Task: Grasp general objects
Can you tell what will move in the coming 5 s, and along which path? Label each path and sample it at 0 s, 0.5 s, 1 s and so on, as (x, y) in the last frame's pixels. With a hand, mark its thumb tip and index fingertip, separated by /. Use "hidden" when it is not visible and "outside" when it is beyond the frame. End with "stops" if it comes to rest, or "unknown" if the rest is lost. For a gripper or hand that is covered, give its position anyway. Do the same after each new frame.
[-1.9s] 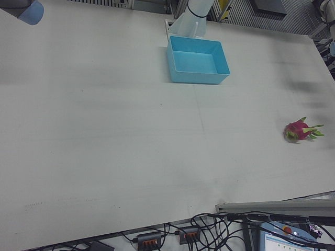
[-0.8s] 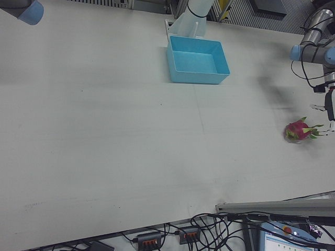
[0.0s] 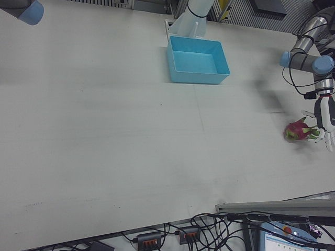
pink dragon fruit: (299, 131) (299, 131) (299, 131) (298, 130) (296, 129) (295, 129) (294, 128) (293, 127) (289, 118) (278, 87) (255, 59)
white robot hand: (302, 111)/(308, 140) (301, 114)/(306, 141) (300, 116)/(303, 142) (295, 115)/(296, 141) (292, 115)/(291, 140) (291, 114)/(291, 138) (290, 113)/(291, 136) (289, 112)/(288, 134) (286, 103)/(283, 122) (279, 72)/(272, 83) (258, 44)/(248, 49)

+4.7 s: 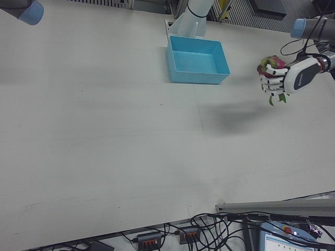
pink dragon fruit: (273, 74) (241, 48) (220, 31) (227, 37) (231, 42) (217, 48) (202, 53) (194, 56) stops
white robot hand: (275, 59)/(267, 66) (246, 33)/(234, 36) (225, 18)/(211, 19) (226, 25)/(212, 32) (226, 32)/(212, 42) (223, 29)/(211, 43) (220, 26)/(209, 44) (218, 25)/(208, 44) outside outside outside

